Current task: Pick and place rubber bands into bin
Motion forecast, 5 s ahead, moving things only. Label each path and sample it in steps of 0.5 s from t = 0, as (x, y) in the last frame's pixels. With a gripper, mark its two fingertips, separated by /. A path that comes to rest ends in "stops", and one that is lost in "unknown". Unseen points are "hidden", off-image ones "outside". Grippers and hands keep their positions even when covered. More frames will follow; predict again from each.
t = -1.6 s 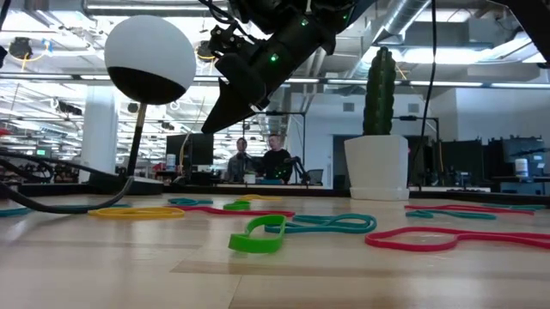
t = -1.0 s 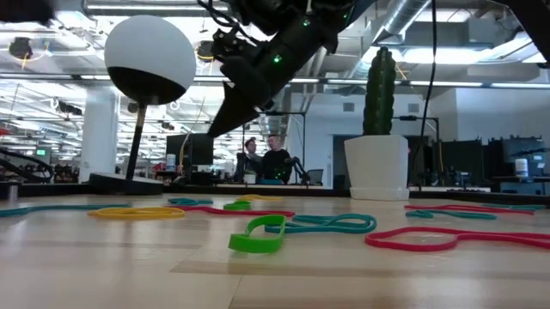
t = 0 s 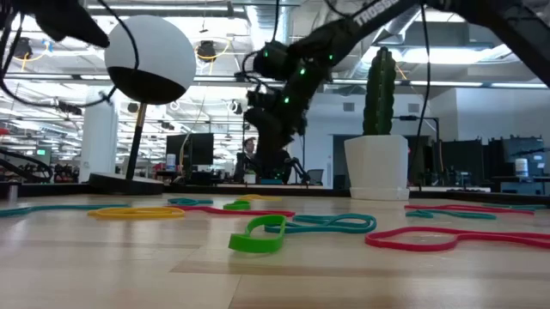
robot's left gripper: (108, 46)/(106, 43) (118, 59)/(117, 57) (118, 59)/(117, 57) (118, 59)/(117, 57) (132, 73)/(133, 69) (206, 113)/(210, 111) (254, 164)/(260, 163) (251, 188)/(256, 189) (243, 195)/(248, 196) (245, 197)/(250, 197) (251, 196)/(257, 196)
robot's right gripper: (256, 160)/(261, 159) (261, 189)/(266, 187) (263, 189)/(268, 188) (251, 142)/(255, 141) (251, 125)/(253, 129) (286, 7)/(286, 15) outside outside outside/(317, 4) stops

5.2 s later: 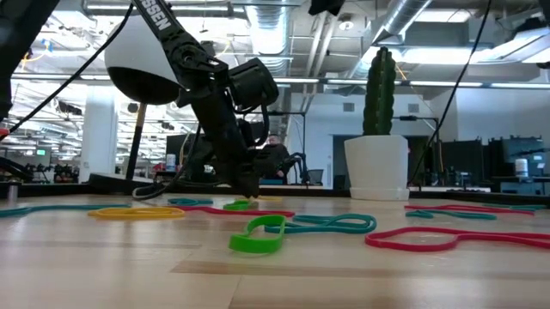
thin yellow rubber band: (260, 197) (260, 197) (260, 198) (260, 174) (153, 69) hidden hidden hidden hidden hidden hidden
robot's left gripper: (250, 195)/(256, 196) (242, 196)/(248, 197) (243, 210)/(244, 210) (248, 141)/(248, 141) outside outside outside outside outside outside outside
robot's right gripper: (313, 4)/(310, 13) (307, 22)/(305, 29) (307, 18)/(305, 26) (308, 17)/(305, 25) (305, 18)/(303, 26) (287, 40)/(285, 49) (277, 61)/(276, 69) (276, 59)/(275, 67) stops

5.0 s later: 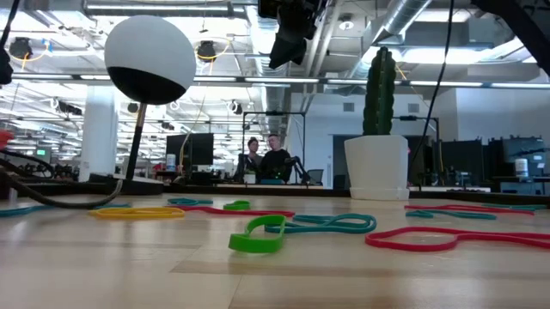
robot's left gripper: outside outside outside outside outside outside (53, 5)/outside (97, 50)/(96, 47) (127, 151)/(127, 152) (157, 190)/(158, 190) (153, 215)/(154, 215)
robot's right gripper: (272, 58)/(271, 66) (271, 58)/(270, 66) (265, 90)/(265, 97) (256, 78)/(252, 89) (287, 19)/(277, 38) outside (415, 30)/(409, 46) (437, 101)/(443, 108) (413, 121)/(418, 127) (419, 117)/(422, 124) (418, 98)/(419, 108)

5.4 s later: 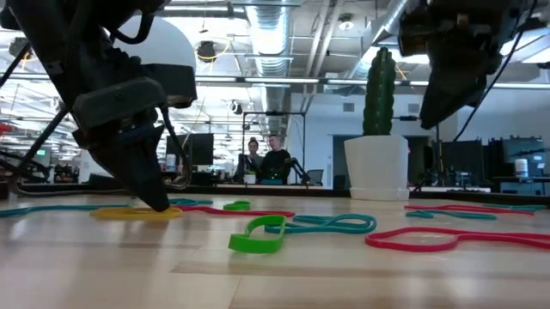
yellow rubber band: (137, 213) (138, 209) (139, 212) (139, 212) (139, 212) (139, 212) (139, 212) (140, 212) (104, 30) hidden hidden
robot's left gripper: (164, 209)/(166, 210) (157, 221)/(157, 221) (162, 146)/(162, 146) (109, 106)/(109, 106) (142, 144)/(137, 141) (145, 213)/(140, 218) (152, 214)/(148, 219) (151, 216)/(150, 217) (100, 43)/(99, 43) outside outside
robot's right gripper: (423, 121)/(424, 128) (457, 141)/(460, 142) (468, 138)/(473, 137) (460, 138)/(466, 137) (458, 137)/(463, 137) (456, 137)/(462, 136) (456, 137)/(462, 136) (457, 137)/(462, 137) (456, 137)/(461, 136) (434, 127)/(439, 130) (426, 123)/(431, 126)

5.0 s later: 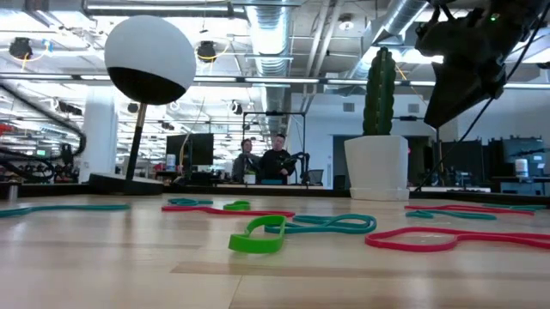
teal rubber band: (514, 207) (514, 207) (514, 207) (514, 207) (514, 207) (514, 207) (514, 207) (514, 207) (515, 206) (503, 196) hidden
robot's left gripper: outside outside outside (30, 14)/(23, 8) (90, 68)/(88, 65) (106, 72)/(104, 70) (97, 73)/(94, 71) (95, 80)/(92, 78) (58, 44)/(52, 41) (59, 50)/(55, 47) (64, 49)/(59, 47)
robot's right gripper: (426, 123)/(431, 126) (424, 122)/(428, 125) (414, 115)/(418, 119) (399, 107)/(403, 111) (471, 154)/(478, 152) (503, 188)/(509, 181) (509, 209)/(516, 202) (519, 214)/(525, 210) (528, 209)/(529, 209) (504, 183)/(505, 183) (369, 97)/(369, 97)

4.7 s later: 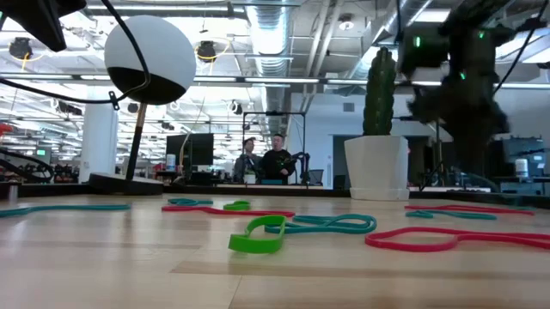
robot's left gripper: (60, 50)/(56, 47) (70, 48)/(66, 46) (85, 53)/(83, 52) (79, 66)/(79, 66) (80, 66)/(80, 66) (76, 67)/(75, 67) (57, 76)/(57, 76) (90, 60)/(89, 58) (86, 104)/(86, 102) (87, 173)/(86, 172) (64, 211)/(62, 212)
robot's right gripper: (467, 174)/(467, 174) (319, 21)/(319, 21) outside outside outside outside outside outside (364, 37)/(361, 44) (369, 71)/(365, 78) (367, 70)/(362, 77)

